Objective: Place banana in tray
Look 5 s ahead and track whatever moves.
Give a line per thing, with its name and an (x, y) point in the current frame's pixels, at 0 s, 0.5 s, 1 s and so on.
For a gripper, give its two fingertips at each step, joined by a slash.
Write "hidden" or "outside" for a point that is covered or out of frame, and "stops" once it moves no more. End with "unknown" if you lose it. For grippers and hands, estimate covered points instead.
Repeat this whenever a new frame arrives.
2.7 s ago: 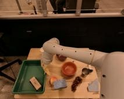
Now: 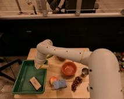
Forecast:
yellow banana: (43, 67) (43, 67) (43, 67) (41, 67) (40, 67) (39, 68) (38, 68) (37, 70) (34, 69) (35, 66) (35, 66)
robot's right gripper: (37, 68)/(35, 66) (37, 69)/(35, 66) (37, 69)/(35, 66) (35, 68)/(35, 67) (33, 68)/(32, 68) (32, 69)/(32, 68) (34, 71)/(29, 66) (37, 73)/(28, 63) (37, 73)/(29, 62) (40, 72)/(32, 61) (41, 71)/(34, 59)

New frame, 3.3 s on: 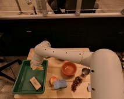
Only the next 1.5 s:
yellow banana: (38, 68) (34, 72) (35, 66) (35, 66)
robot's right gripper: (35, 72)/(28, 64) (37, 73)/(28, 62) (39, 72)/(31, 61) (41, 72)/(33, 60)

